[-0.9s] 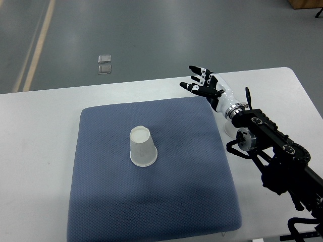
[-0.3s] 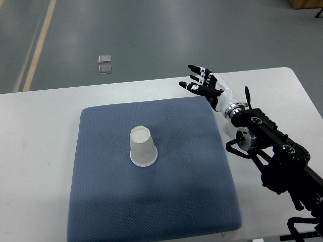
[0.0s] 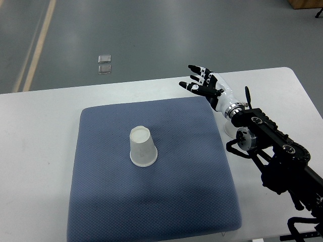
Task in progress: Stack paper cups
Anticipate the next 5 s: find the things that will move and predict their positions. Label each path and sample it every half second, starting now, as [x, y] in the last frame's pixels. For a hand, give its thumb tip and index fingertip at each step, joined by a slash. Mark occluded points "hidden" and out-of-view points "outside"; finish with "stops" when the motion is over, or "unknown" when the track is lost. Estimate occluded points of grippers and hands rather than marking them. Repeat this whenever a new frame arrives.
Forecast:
five-fingered robot hand: [180, 84]/[189, 67] [181, 83]/[190, 66] [187, 79]/[196, 62] [207, 85]/[207, 58] [221, 112]/[209, 85] [232, 128]/[214, 105] [240, 125]/[221, 105] [242, 122]/[221, 105] [247, 124]/[226, 108] [250, 123]/[230, 107] [248, 118]/[231, 105]

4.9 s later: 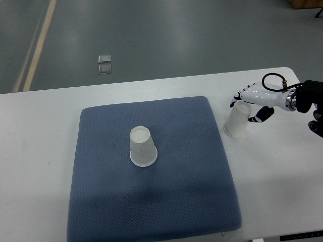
white paper cup: [237, 120] [236, 110] [213, 91] [162, 82] [136, 104] [139, 115] [141, 125] [141, 132] [142, 140] [142, 144] [142, 144]
five-fingered robot hand: [249, 119]/[231, 106] [247, 109]/[230, 97] [225, 88]/[206, 76] [176, 77]/[152, 66] [150, 97]/[123, 90] [151, 108]/[124, 104] [154, 115]/[126, 112] [156, 120]/[127, 116] [159, 125]/[129, 120] [159, 109]/[130, 95] [173, 86]/[161, 66]

